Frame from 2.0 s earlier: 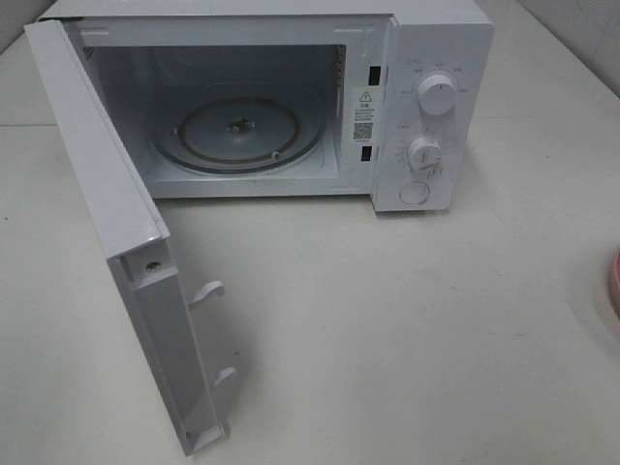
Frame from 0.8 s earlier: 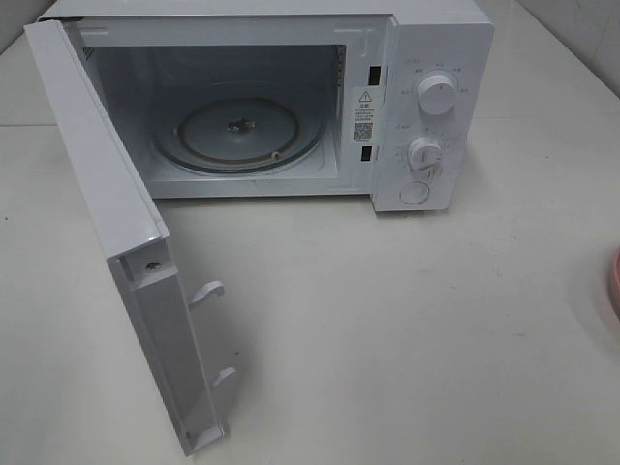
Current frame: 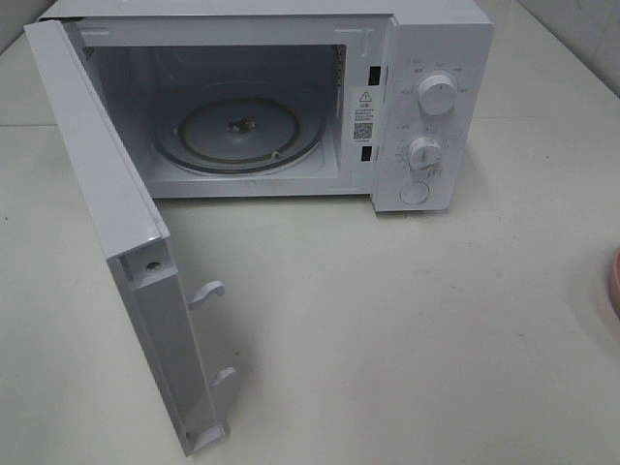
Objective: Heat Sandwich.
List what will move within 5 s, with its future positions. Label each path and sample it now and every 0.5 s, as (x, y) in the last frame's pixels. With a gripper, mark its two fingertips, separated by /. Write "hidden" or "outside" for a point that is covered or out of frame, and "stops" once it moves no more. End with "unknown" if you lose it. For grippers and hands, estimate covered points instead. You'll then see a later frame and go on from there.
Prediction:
white microwave door: (118, 223) (118, 223) (118, 223) (118, 223) (118, 223) (125, 220) (141, 214) (157, 208) (192, 186) (209, 170) (220, 153)
black robot gripper: outside outside outside outside outside outside outside (100, 150)/(107, 220) (154, 142)/(171, 206) (207, 118)/(228, 181) (259, 107)/(289, 164)

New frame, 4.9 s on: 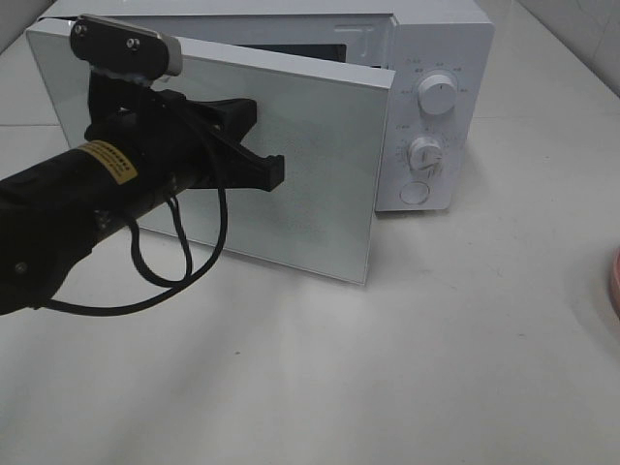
white microwave door: (219, 156) (224, 142) (226, 131) (225, 125) stops
black robot gripper: (254, 110)/(282, 170) (282, 92)/(316, 140) (299, 77)/(340, 114) (321, 78)/(365, 113) (343, 77)/(389, 113) (350, 77)/(396, 113) (348, 74)/(393, 108) (328, 98)/(370, 128) (264, 129)/(302, 165) (140, 159)/(172, 218) (23, 188)/(50, 266)

